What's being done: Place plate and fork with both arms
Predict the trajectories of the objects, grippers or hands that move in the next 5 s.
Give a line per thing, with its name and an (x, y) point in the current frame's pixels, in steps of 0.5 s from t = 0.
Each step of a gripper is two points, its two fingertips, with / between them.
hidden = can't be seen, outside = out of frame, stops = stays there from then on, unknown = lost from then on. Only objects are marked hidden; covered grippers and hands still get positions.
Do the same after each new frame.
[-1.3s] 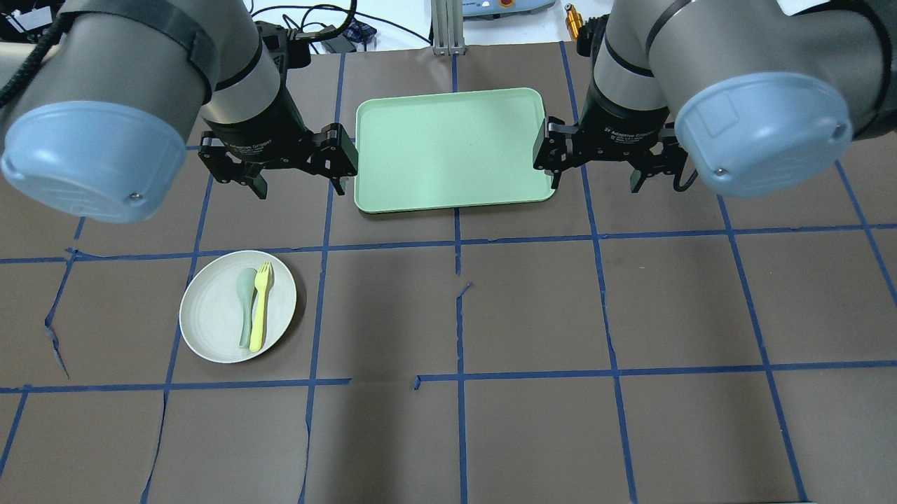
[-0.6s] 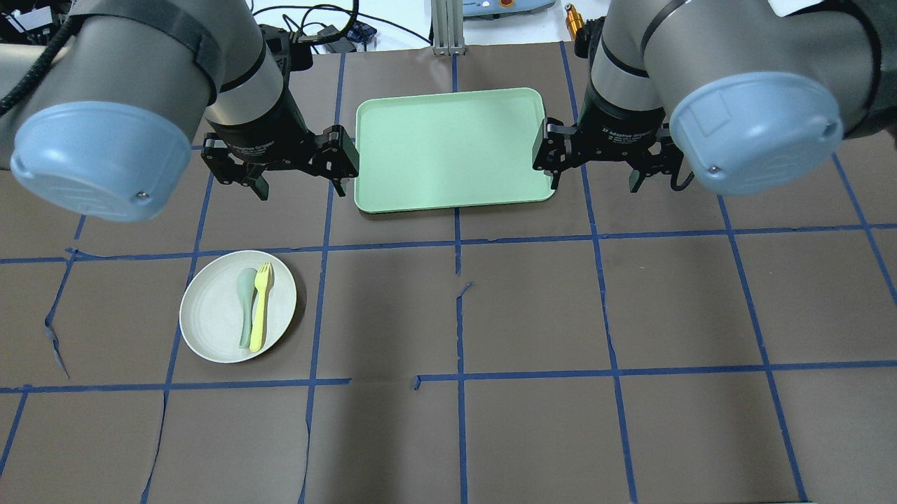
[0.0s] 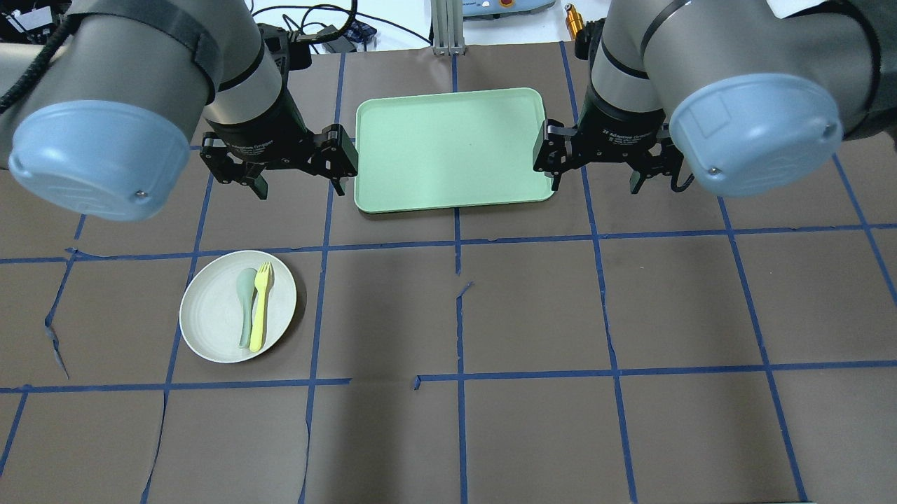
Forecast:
white round plate: (238, 307) (238, 307) (238, 307) (238, 307) (238, 307) (238, 307) (238, 307) (238, 307) (237, 305) (254, 291) (303, 240)
yellow plastic fork: (259, 307) (259, 307) (259, 307) (259, 307) (259, 307) (259, 307) (259, 307) (259, 307) (257, 305) (273, 291) (320, 241)
pale green spoon: (245, 305) (245, 305) (245, 305) (245, 305) (245, 305) (245, 305) (245, 305) (245, 305) (243, 302) (259, 291) (305, 241)
robot's left gripper: (269, 193)/(340, 189) (269, 193)/(340, 189) (269, 193)/(340, 188) (258, 193)/(328, 189) (186, 210)/(252, 205) (169, 219)/(232, 217) (157, 273)/(208, 272) (167, 307)/(206, 305) (181, 311)/(189, 310) (212, 289)/(214, 289) (279, 221)/(281, 220)

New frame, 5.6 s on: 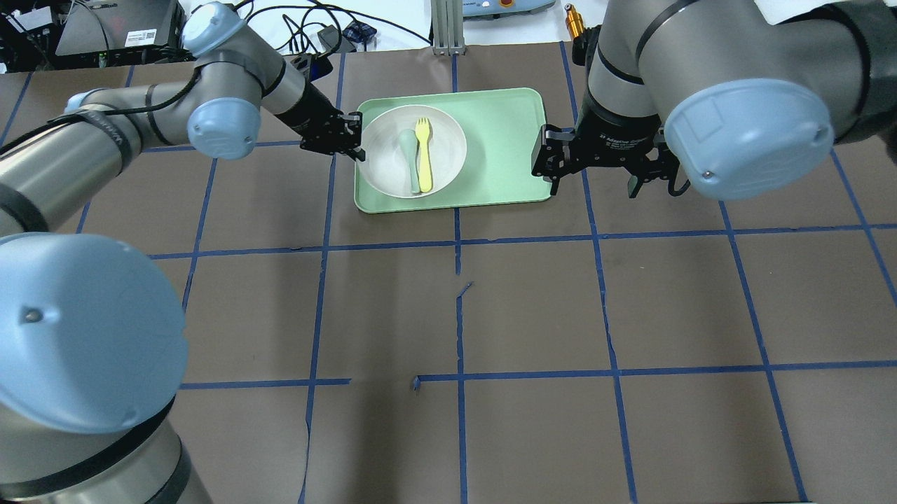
white round plate: (412, 151) (437, 149) (454, 147) stops
yellow plastic fork: (423, 154) (448, 151) (464, 150) stops
pale green spoon: (411, 158) (435, 156) (451, 154) stops
robot's left gripper: (364, 158)/(366, 158) (405, 153)/(407, 153) (394, 151)/(415, 145) (342, 140)/(392, 130) (279, 152)/(346, 142) (272, 196)/(344, 188) (270, 202)/(343, 194) (269, 203)/(341, 196) (268, 204)/(340, 197) (269, 213)/(341, 206) (270, 217)/(341, 210)
robot's right gripper: (557, 188)/(629, 191) (556, 189)/(628, 192) (557, 188)/(628, 191) (557, 188)/(628, 191) (556, 188)/(628, 191) (554, 176)/(625, 180) (543, 164)/(611, 167) (499, 118)/(556, 120) (476, 135)/(511, 136) (472, 146)/(500, 147) (464, 152)/(488, 153)

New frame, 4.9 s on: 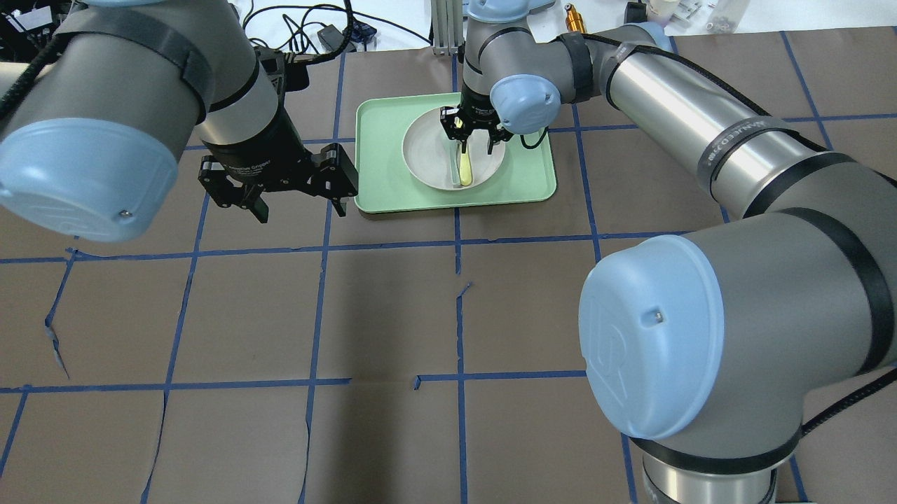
yellow plastic fork: (464, 150) (464, 150) (467, 150) (471, 150) (494, 130) (524, 127) (528, 142) stops
robot's right gripper: (467, 149)/(490, 150) (461, 157)/(484, 158) (464, 161)/(485, 162) (472, 163)/(476, 163) (490, 137)/(495, 137) (534, 139)/(538, 139) (519, 153)/(527, 154) (507, 154)/(548, 150) (538, 158)/(591, 152) (588, 170)/(653, 163) (598, 161)/(668, 154)

